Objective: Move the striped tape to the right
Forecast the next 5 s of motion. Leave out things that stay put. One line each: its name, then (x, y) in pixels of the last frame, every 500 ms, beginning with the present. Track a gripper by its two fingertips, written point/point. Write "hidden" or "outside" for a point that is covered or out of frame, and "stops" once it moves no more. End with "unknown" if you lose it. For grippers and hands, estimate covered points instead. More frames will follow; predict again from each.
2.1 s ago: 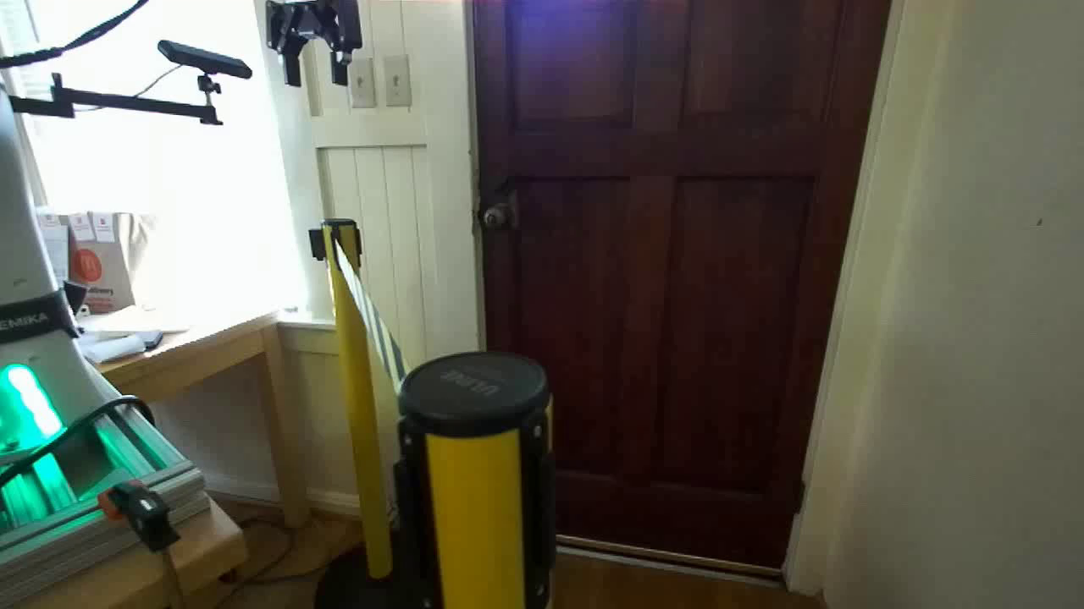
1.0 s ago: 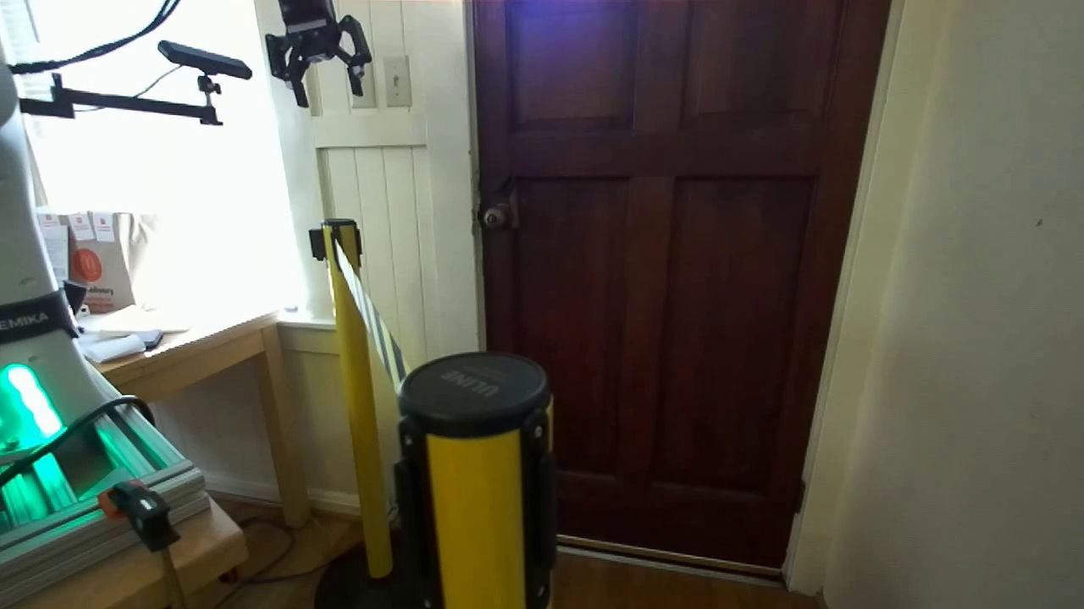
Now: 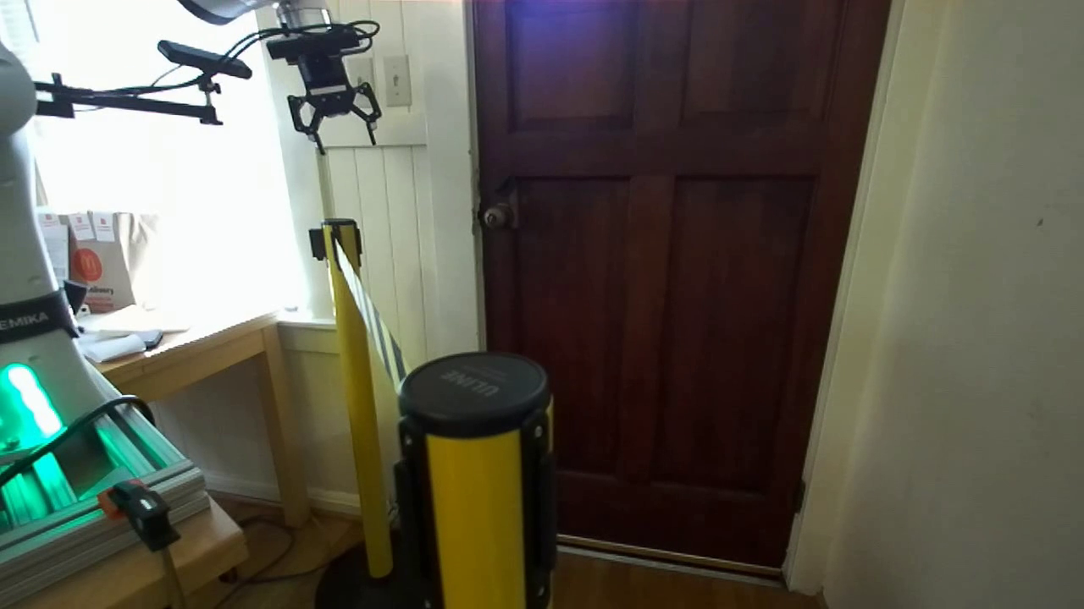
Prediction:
gripper: (374, 145)/(328, 155) (374, 188)/(329, 193) (369, 210)/(325, 214) (364, 218)/(320, 221) (362, 232)/(317, 234) (356, 243)/(321, 244) (343, 246)/(331, 246) (342, 245)/(333, 246) (331, 227)/(322, 228) (307, 216)/(297, 218) (307, 217)/(296, 219)

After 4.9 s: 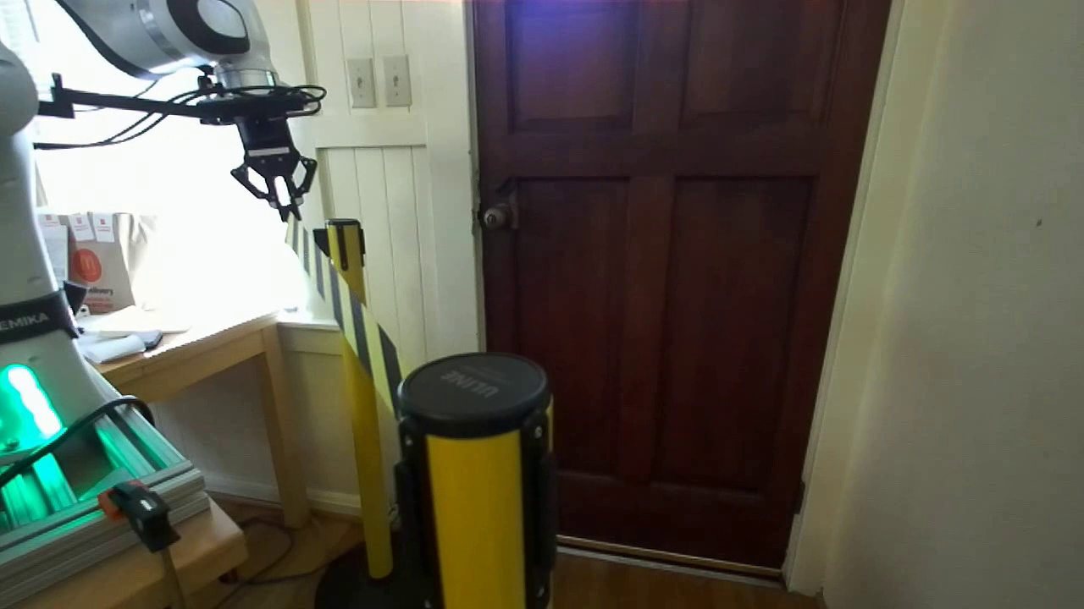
striped barrier tape: (356, 326) (377, 327) (395, 335) (403, 360) (412, 384) (403, 415) (403, 429) (429, 414) (415, 435) (390, 467) (400, 446)
gripper: (300, 220)/(289, 222) (342, 215)/(331, 217) (379, 243)/(367, 245) (409, 317)/(396, 320) (410, 335)/(397, 337) (401, 363)/(386, 364) (404, 385)/(386, 386) (444, 371)/(424, 373) (423, 404)/(401, 406) (391, 433)/(368, 434) (408, 431)/(352, 432)

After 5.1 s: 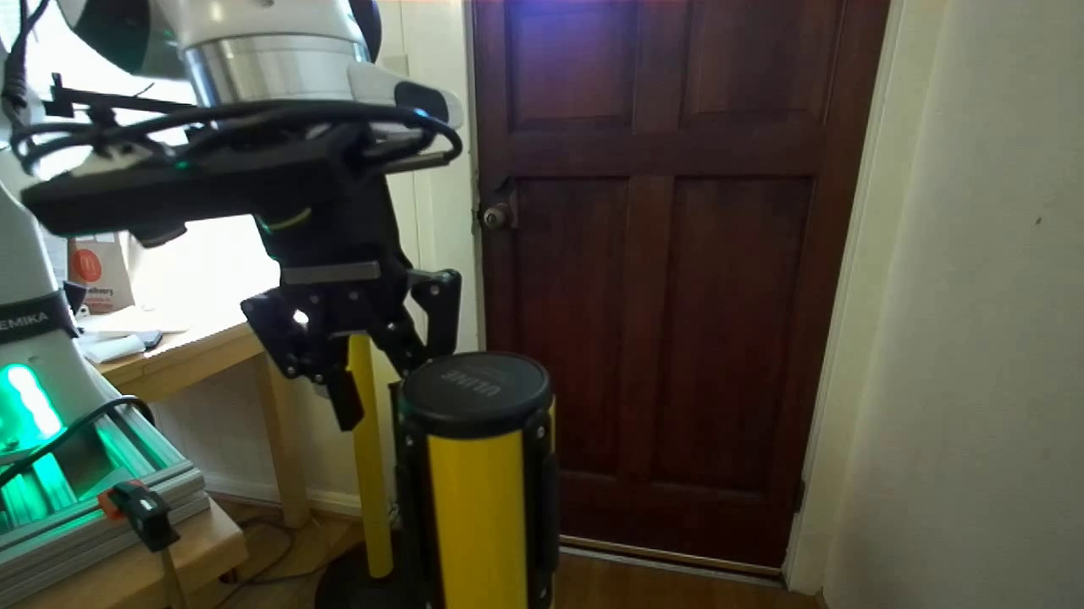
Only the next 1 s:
gripper: (416, 425)/(354, 427) (433, 363)/(339, 364) (374, 291)/(303, 267)

